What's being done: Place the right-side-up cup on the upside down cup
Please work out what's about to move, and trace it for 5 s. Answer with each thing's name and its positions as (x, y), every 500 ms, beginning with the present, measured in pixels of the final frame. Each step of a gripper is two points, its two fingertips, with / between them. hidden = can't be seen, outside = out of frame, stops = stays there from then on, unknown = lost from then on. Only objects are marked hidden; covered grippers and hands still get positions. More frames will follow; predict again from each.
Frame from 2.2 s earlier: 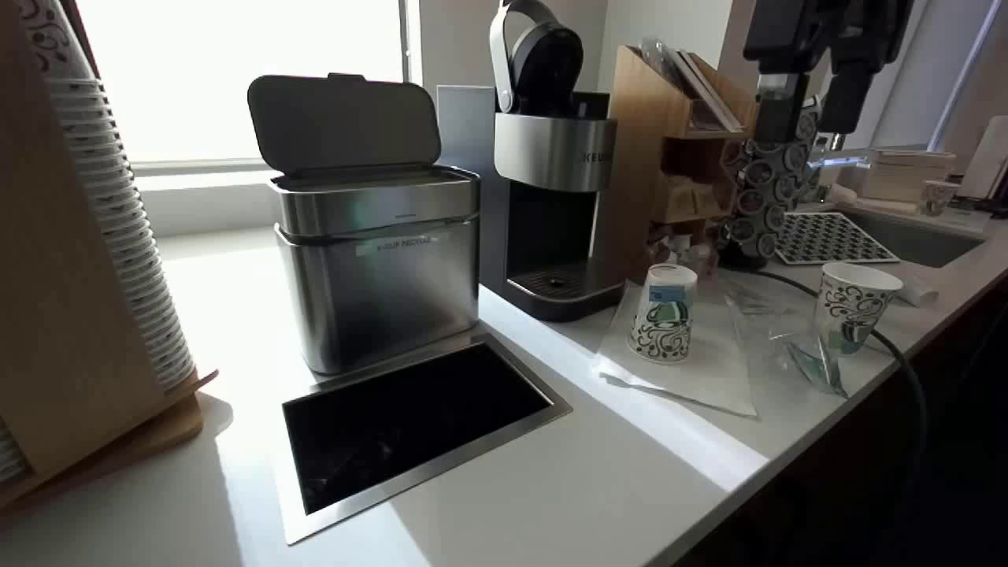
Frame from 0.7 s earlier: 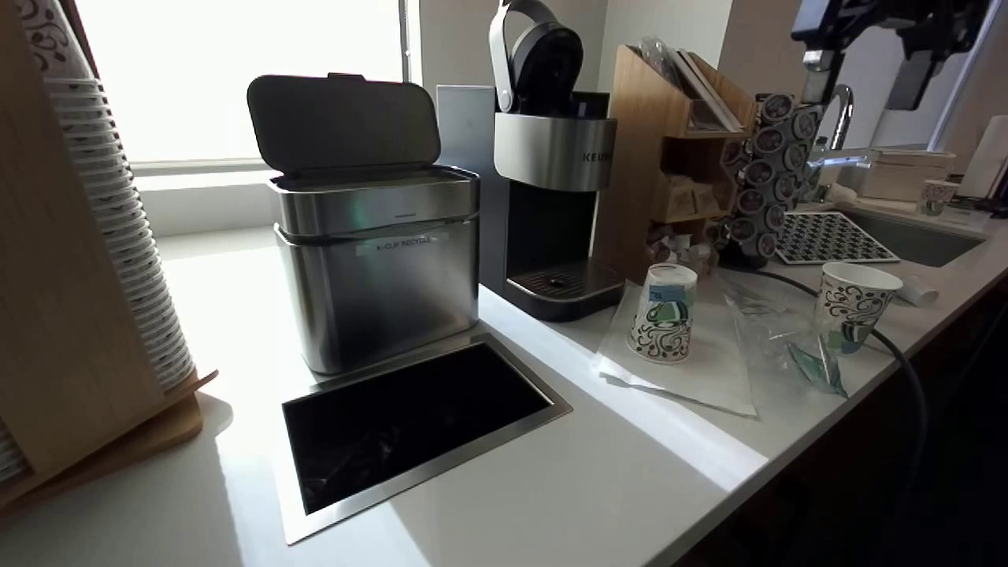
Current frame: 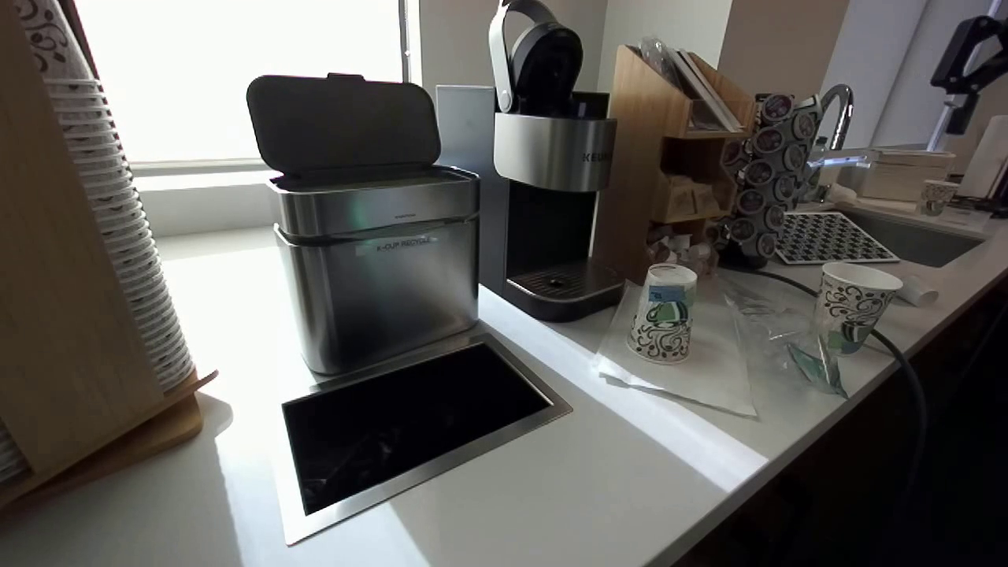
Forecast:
patterned paper cup: (852, 307) (852, 307) (852, 307) (852, 307) (852, 307) (852, 307) (852, 307) (851, 307) (851, 307) (837, 296) (807, 265)
gripper: outside/(960, 136) outside/(977, 140) outside/(955, 166) (1004, 201)/(923, 201) (959, 242)/(889, 243) (951, 253)/(883, 255) (911, 259)/(854, 261) (869, 281)/(822, 282) (834, 285)/(816, 286) (823, 275)/(821, 275) (806, 233)/(804, 233)

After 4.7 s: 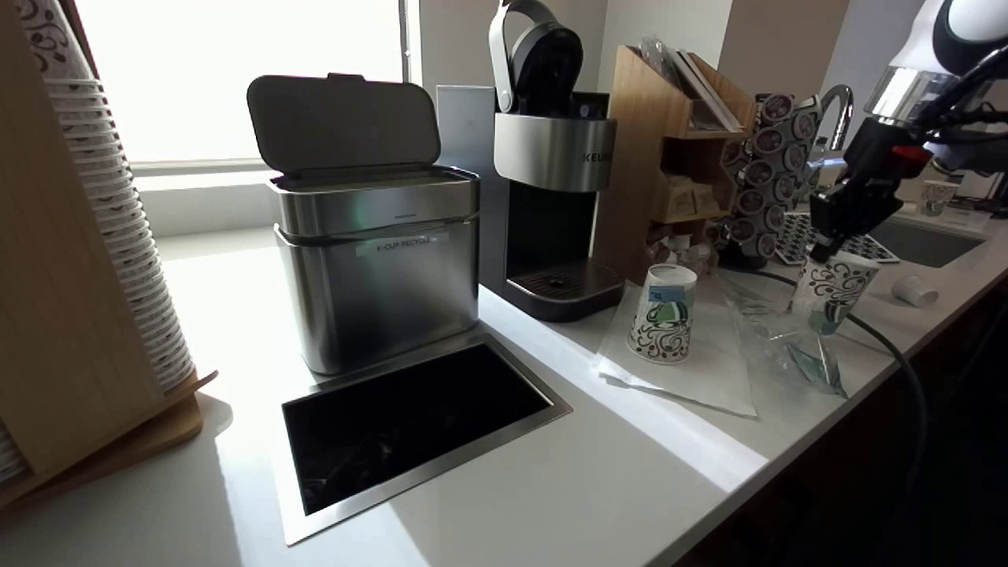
patterned paper cup: (830, 290) (786, 244) (737, 224) (715, 216) (695, 217) (692, 224) (689, 226) stops
gripper: (820, 261)/(818, 261) (783, 212)/(782, 213) (737, 191)/(735, 192) (714, 182)/(713, 183) (695, 189)/(694, 190) (694, 197)/(694, 198) (692, 197)/(691, 199) (690, 204)/(690, 205) (689, 204)/(689, 205) (688, 203)/(688, 204) (683, 198)/(683, 199)

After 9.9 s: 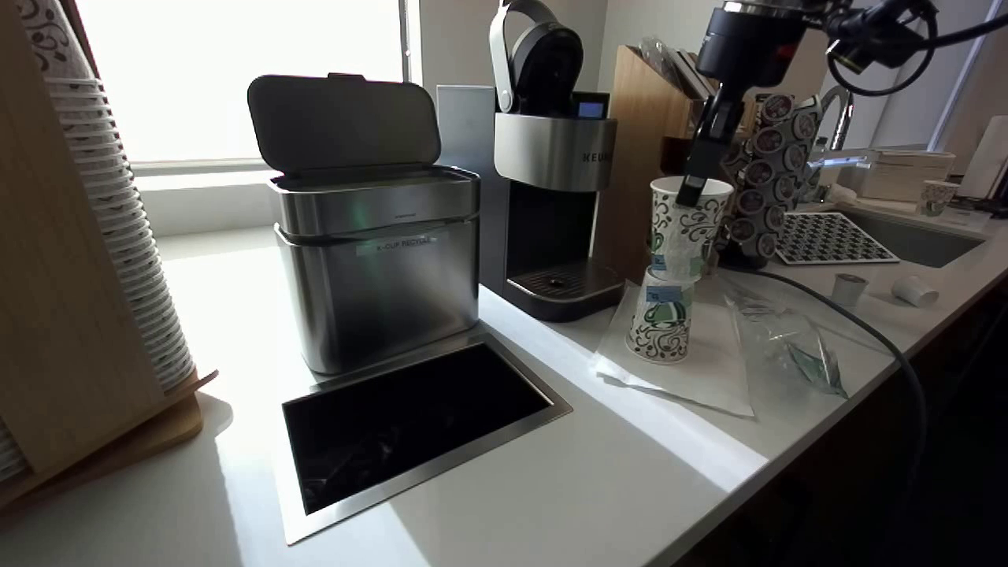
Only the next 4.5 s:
gripper: (686, 203)/(686, 204) (686, 201)/(685, 203) (686, 201)/(686, 202) (685, 202)/(685, 203) (684, 199)/(683, 200) (681, 199)/(680, 200) (680, 201)/(680, 203) (683, 194)/(678, 207) (688, 174)/(678, 201) (697, 156)/(681, 180)

